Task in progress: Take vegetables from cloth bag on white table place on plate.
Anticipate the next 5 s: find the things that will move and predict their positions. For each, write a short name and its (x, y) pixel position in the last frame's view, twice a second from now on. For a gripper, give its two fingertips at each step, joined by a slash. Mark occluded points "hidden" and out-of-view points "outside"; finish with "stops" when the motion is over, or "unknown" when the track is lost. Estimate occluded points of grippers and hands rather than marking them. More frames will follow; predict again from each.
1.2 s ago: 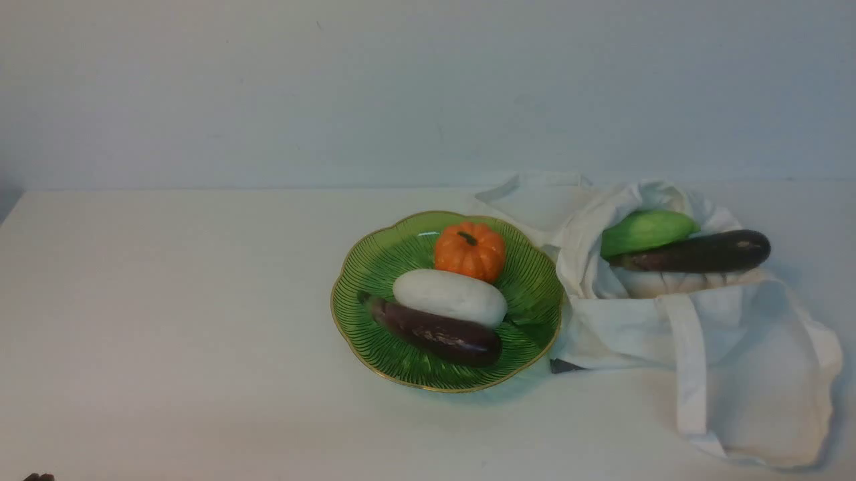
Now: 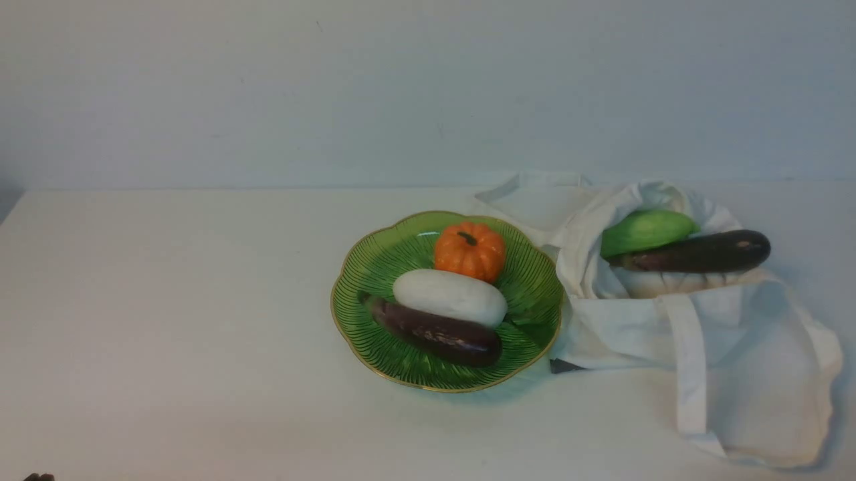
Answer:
dark purple eggplant with a pale scuff: (694, 253) (694, 253) (694, 253) (694, 253) (694, 253) (694, 253) (705, 249) (723, 244) (751, 212) (675, 186) (501, 230)
green cucumber: (646, 234) (646, 234) (646, 234) (646, 234) (646, 234) (646, 234) (647, 232) (649, 230) (650, 241) (650, 261) (650, 261)
robot's right gripper: outside outside outside outside (791, 257)/(808, 260) (732, 225)/(802, 229) (717, 242)/(768, 243) (724, 246)/(772, 244) (795, 197)/(853, 191) (775, 149)/(836, 156) (495, 235)/(538, 244)

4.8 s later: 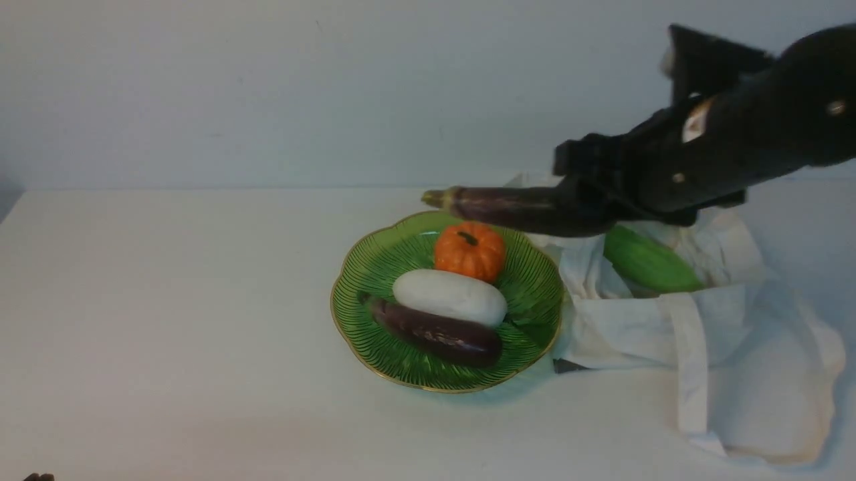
dark purple eggplant with a pale scuff: (523, 210) (469, 260) (425, 301) stops
robot's right gripper: (571, 196)/(619, 205) (470, 275)/(512, 282) (464, 185)/(532, 178) outside outside (844, 207)/(844, 207) (774, 319)/(774, 319) (820, 381)/(820, 381) outside outside outside

